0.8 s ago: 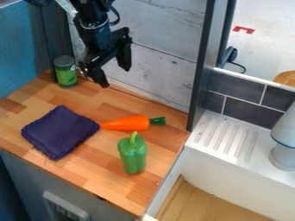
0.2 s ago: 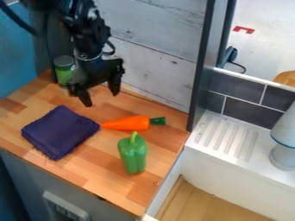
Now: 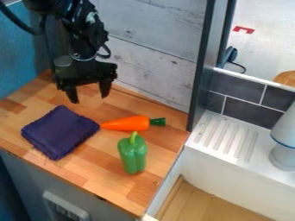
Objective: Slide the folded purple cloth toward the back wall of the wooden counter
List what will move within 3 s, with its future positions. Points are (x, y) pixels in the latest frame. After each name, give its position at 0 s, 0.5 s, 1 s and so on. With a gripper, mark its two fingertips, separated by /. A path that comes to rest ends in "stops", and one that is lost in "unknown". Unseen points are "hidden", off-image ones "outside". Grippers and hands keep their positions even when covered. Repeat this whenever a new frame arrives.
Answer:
folded purple cloth: (59, 132) (59, 132) (59, 132) (59, 132) (62, 130) (76, 115) (85, 107)
black robot gripper: (76, 102)/(104, 97) (58, 101)/(83, 107) (45, 114)/(68, 121) (34, 126)/(57, 132) (29, 133)/(51, 140) (46, 119)/(67, 125) (56, 111)/(77, 115)

